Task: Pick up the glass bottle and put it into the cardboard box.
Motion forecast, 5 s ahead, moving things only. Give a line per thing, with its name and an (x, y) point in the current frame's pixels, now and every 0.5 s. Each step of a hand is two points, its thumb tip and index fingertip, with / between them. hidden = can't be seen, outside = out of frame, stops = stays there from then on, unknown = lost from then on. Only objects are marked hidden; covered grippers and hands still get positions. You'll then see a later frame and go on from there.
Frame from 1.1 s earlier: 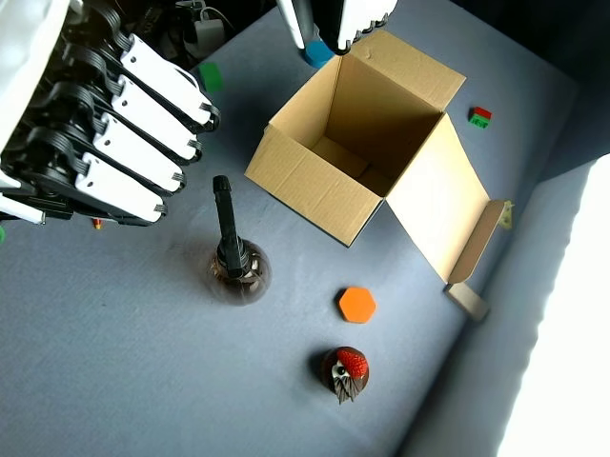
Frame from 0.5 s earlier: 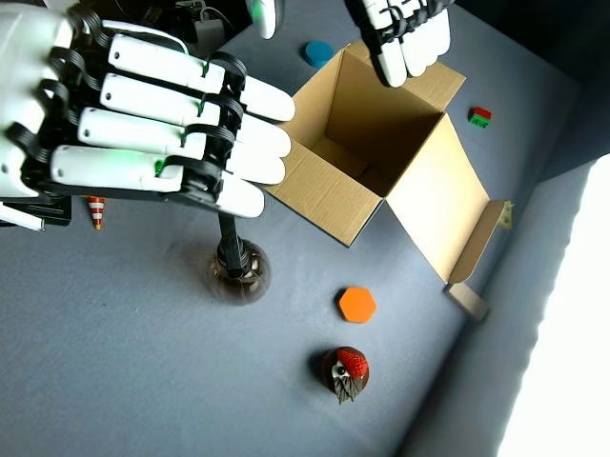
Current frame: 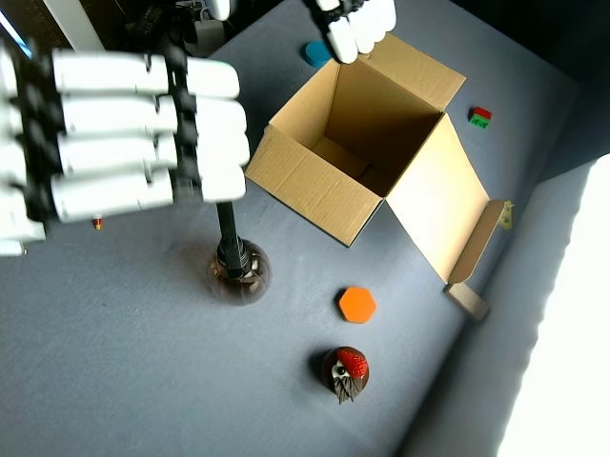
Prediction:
glass spray bottle with black nozzle: (235, 255) (235, 255) (235, 255) (235, 255) (235, 255) (235, 255) (235, 255) (233, 254) (226, 248) (212, 233) (198, 219)
left robot hand: (162, 105)/(236, 83) (173, 208)/(247, 193) (168, 260)/(273, 257) (197, 260)/(302, 253) (213, 257)/(318, 254) (211, 263)/(318, 262) (211, 262)/(308, 262) (214, 260)/(286, 262) (214, 256)/(278, 258) (209, 248)/(291, 250) (205, 240)/(303, 242)
right robot hand: (220, 18)/(348, 61) (187, 3)/(288, 38) (154, 23)/(258, 58) (154, 60)/(246, 94) (156, 87)/(246, 120) (169, 104)/(253, 136) (180, 115)/(261, 147) (183, 119)/(263, 149) (186, 123)/(264, 150) (188, 124)/(265, 149) (191, 126)/(265, 148)

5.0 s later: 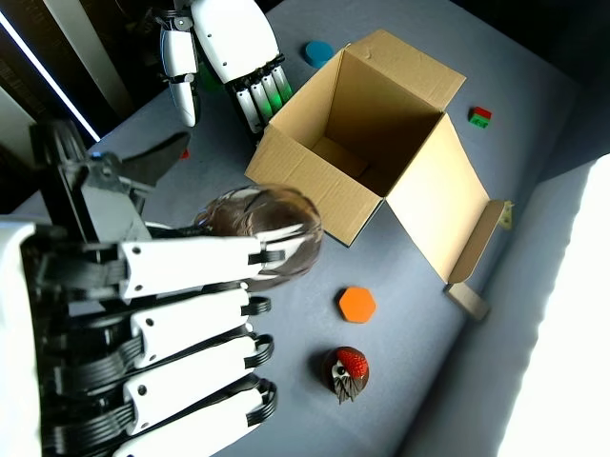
glass spray bottle with black nozzle: (198, 219) hidden hidden (354, 96) (358, 110) (358, 118) (358, 119) (357, 120) stops
left robot hand: (205, 240)/(303, 242) (267, 130)/(357, 131) (325, 64)/(396, 56) (348, 74)/(408, 71) (346, 91)/(403, 89) (343, 99)/(400, 97) (341, 86)/(403, 87) (323, 73)/(384, 86) (270, 116)/(331, 141) (218, 166)/(279, 200) (204, 141)/(230, 194)
right robot hand: (191, 126)/(265, 148) (192, 127)/(265, 148) (192, 127)/(265, 148) (192, 127)/(265, 148) (192, 126)/(265, 148) (192, 125)/(265, 146) (185, 107)/(264, 137) (165, 79)/(259, 121) (141, 54)/(254, 103) (137, 35)/(246, 78) (150, 16)/(229, 42)

